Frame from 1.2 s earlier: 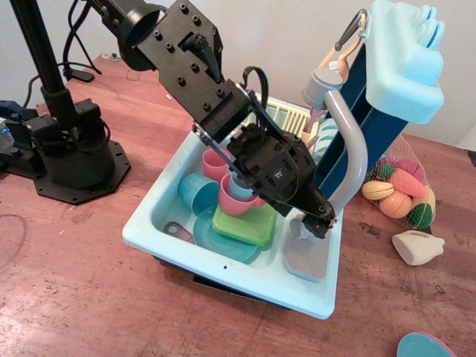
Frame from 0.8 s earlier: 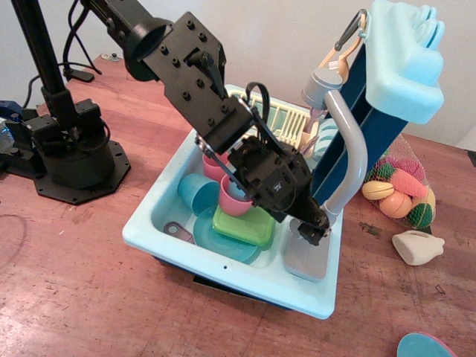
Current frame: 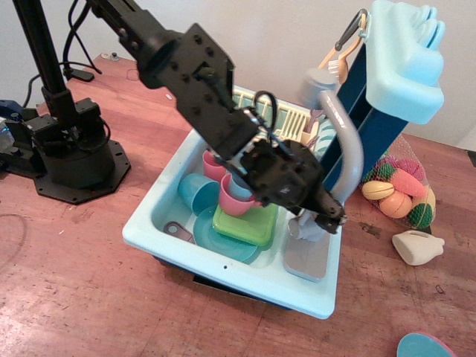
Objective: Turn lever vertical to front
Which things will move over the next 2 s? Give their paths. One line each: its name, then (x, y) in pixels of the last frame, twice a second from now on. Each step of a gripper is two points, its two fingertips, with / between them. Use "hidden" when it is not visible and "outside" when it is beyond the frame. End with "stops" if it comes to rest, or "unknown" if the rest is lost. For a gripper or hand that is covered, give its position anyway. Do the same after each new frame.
grey faucet lever: (306, 214) hidden (291, 205) stops
small light blue cup: (241, 187) hidden (247, 183) (254, 178) (254, 178)
pink cup with handle: (238, 197) (237, 197) (243, 193) (249, 190) (249, 190)
black robot gripper: (334, 233)/(340, 222) (289, 218)/(294, 207) (260, 212)/(266, 202) (260, 219)/(266, 209) (260, 219)/(266, 209)

